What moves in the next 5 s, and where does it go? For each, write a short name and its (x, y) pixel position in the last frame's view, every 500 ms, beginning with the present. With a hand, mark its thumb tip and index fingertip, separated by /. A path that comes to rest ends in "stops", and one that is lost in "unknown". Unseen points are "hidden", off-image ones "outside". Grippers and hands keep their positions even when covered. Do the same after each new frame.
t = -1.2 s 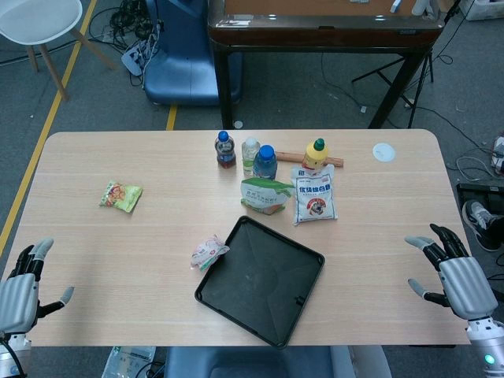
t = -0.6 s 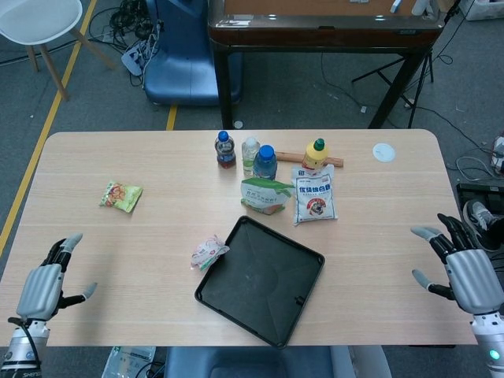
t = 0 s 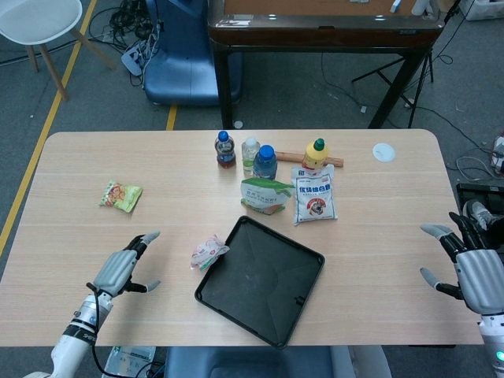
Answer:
pink and white snack bag: (209, 253) (209, 253) (208, 253) (208, 253) (208, 252) (205, 250) (204, 251) (202, 257) (198, 258) (196, 258) (201, 257)
left robot hand: (159, 281)/(159, 232) (185, 275)/(186, 228) (203, 270)/(206, 224) (209, 264)/(214, 227) (207, 257)/(217, 235) (204, 252)/(212, 235) (203, 248)/(209, 232) stops
right robot hand: (421, 269)/(421, 227) (429, 272)/(430, 229) (434, 273)/(437, 231) (438, 273)/(440, 231) (439, 273)/(442, 230) (436, 273)/(439, 230) (433, 273)/(436, 230) (435, 274)/(437, 231) stops

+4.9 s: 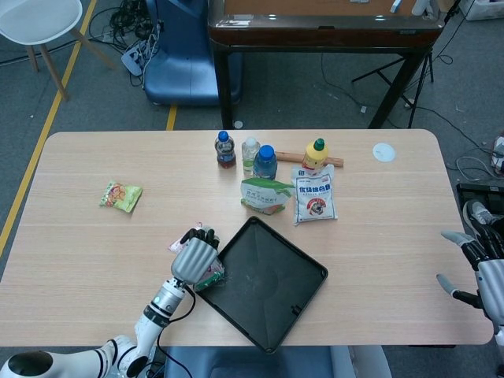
pink and white snack bag: (199, 255) (206, 261) (207, 256) (206, 252) (210, 251) (213, 250) (211, 246) (213, 251) (214, 256) stops
left robot hand: (203, 250)/(208, 230) (205, 257)/(210, 241) (205, 258)/(217, 244) (203, 254)/(220, 236) (206, 259)/(227, 218) (205, 261)/(224, 217) (204, 254)/(217, 210) (203, 257)/(217, 215) (204, 262)/(216, 219) (200, 259)/(208, 216) (192, 258)/(196, 212)

